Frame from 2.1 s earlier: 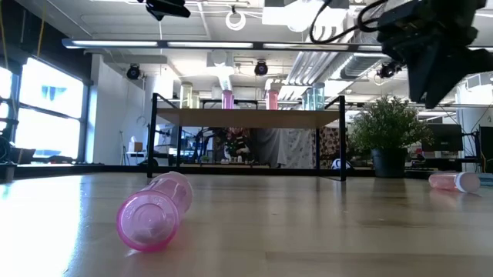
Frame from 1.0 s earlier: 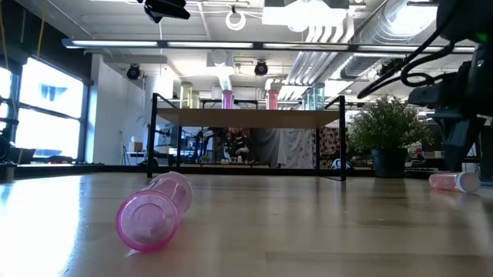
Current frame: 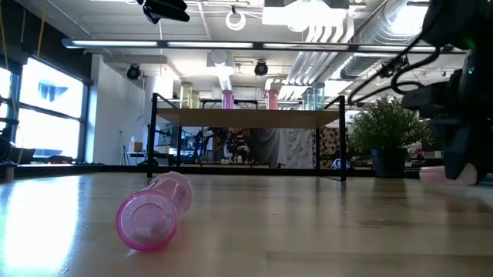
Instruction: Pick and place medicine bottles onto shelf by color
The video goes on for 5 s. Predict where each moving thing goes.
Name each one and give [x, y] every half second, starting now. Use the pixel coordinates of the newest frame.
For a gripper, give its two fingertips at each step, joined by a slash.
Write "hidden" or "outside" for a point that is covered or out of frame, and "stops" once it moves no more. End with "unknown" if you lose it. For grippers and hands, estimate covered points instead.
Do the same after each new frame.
red translucent medicine bottle: [448, 175] [377, 96] [324, 42] [298, 19] [283, 5] hidden hidden hidden hidden hidden hidden
robot's left gripper: [189, 20]/[186, 10] [189, 19]/[188, 2] [196, 22]/[194, 1] [216, 14]/outside outside outside outside outside outside outside [270, 7]/outside
robot's right gripper: [454, 182]/[468, 185] [384, 101]/[394, 112] [331, 46]/[336, 57] [308, 32]/[306, 38] [280, 5]/[275, 3] outside [274, 1]/outside [274, 1]/outside [275, 2]/outside [274, 2]/outside [285, 28]/[288, 23]

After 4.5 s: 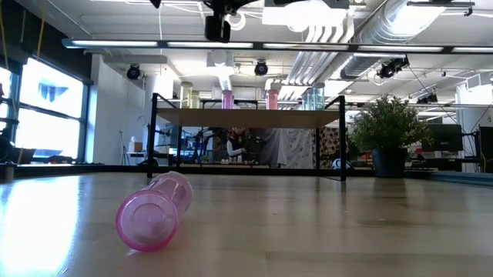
red translucent medicine bottle: hidden hidden [260, 19] [262, 12] [263, 12] [263, 13] [263, 15] [263, 17] [282, 21] [290, 38] [278, 63]
robot's left gripper: outside [270, 7]/outside [264, 23]/[266, 13] [263, 23]/[265, 15] [265, 18]/[267, 12] [263, 22]/[265, 16] [263, 22]/[265, 17] [262, 26]/[265, 19] [246, 27]/[253, 15] [236, 15]/[242, 2] [235, 20]/[240, 8]
robot's right gripper: [274, 2]/outside [285, 28]/[288, 23] [288, 33]/[295, 37] outside outside/[269, 11] outside/[265, 15] [261, 3]/[264, 12] [262, 6]/[265, 15] [280, 6]/[285, 14] [288, 24]/[293, 30] [270, 59]/[277, 63]

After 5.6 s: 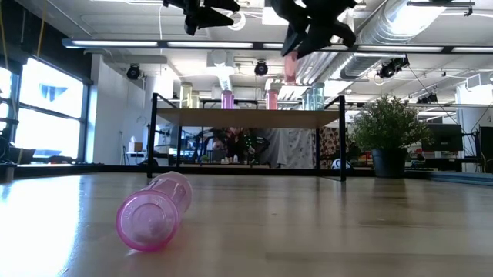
red translucent medicine bottle: [290, 67] [280, 79] [273, 94] stops
robot's left gripper: [234, 22]/[240, 10] [234, 22]/[240, 10] [234, 22]/[240, 10] [233, 20]/[239, 8] [233, 19]/[239, 8] [231, 26]/[237, 15] [229, 32]/[234, 22] [218, 42]/[225, 29] [188, 45]/[201, 21] [153, 47]/[183, 18] [125, 119]/[180, 85]
robot's right gripper: [285, 58]/[293, 60] [273, 68]/[281, 71] [267, 82]/[275, 84] [267, 88]/[274, 89] [266, 88]/[275, 89] [264, 86]/[276, 89] [260, 75]/[273, 78] [260, 48]/[272, 51] [273, 21]/[282, 23] [287, 22]/[295, 22] [289, 24]/[297, 25]

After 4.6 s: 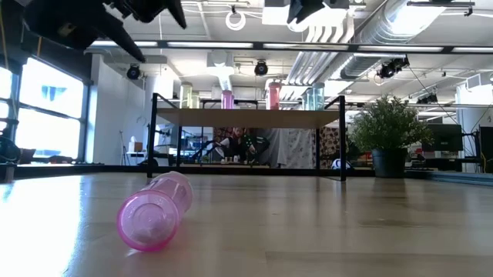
purple translucent medicine bottle: [155, 212] [155, 212] [155, 212] [155, 212] [137, 210] [96, 202] [93, 194] [129, 157] [171, 108] [238, 14] [239, 13]
robot's left gripper: [143, 61]/[178, 32] [130, 122]/[188, 85] [133, 140]/[199, 106] [114, 188]/[188, 156] [92, 235]/[168, 209] [39, 241]/[85, 232] outside/[14, 248] [12, 247]/[33, 244] [144, 140]/[162, 127] [232, 33]/[242, 21] [234, 28]/[240, 22]
robot's right gripper: [288, 23]/[296, 23] [289, 25]/[297, 25] [288, 25]/[295, 26] [288, 25]/[295, 26] [287, 25]/[295, 26] [288, 25]/[295, 26] [286, 25]/[294, 26] [286, 25]/[294, 26] [285, 23]/[291, 26] [285, 13]/[287, 21] outside

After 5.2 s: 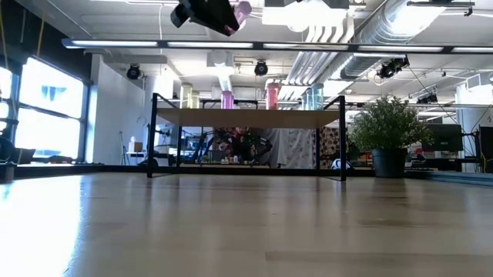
purple translucent medicine bottle: [237, 18] [243, 17] [249, 15] [251, 15] [251, 15] [251, 15] [252, 18] [251, 22] [240, 47] [226, 78] [224, 88]
robot's left gripper: [232, 33]/[238, 29] [244, 35]/[248, 31] [248, 31]/[252, 27] [249, 29]/[253, 25] [250, 28]/[254, 24] [250, 28]/[254, 24] [249, 28]/[253, 24] [236, 40]/[245, 32] [206, 25]/[213, 17] [194, 10]/outside [192, 8]/outside
robot's right gripper: outside outside outside/[252, 13] [252, 5]/[255, 16] [251, 5]/[254, 13] [251, 5]/[254, 13] [251, 6]/[254, 14] [253, 12]/[256, 19] [232, 37]/[237, 42] [222, 68]/[227, 71] [220, 80]/[224, 83]

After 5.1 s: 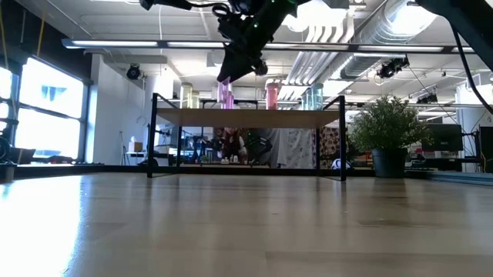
robot's left gripper: [192, 8]/outside [192, 8]/outside [192, 8]/outside [192, 8]/outside [192, 8]/outside [192, 8]/outside [176, 25]/[180, 12] [156, 36]/[153, 19] [143, 45]/[134, 27] [142, 60]/[133, 44] [141, 78]/[133, 62]
robot's right gripper: [220, 80]/[224, 83] [219, 89]/[223, 91] [219, 90]/[223, 92] [220, 90]/[224, 93] [220, 91]/[227, 95] [221, 77]/[227, 81] [224, 40]/[231, 48] [238, 7]/[245, 17] outside outside [351, 5]/[353, 16]

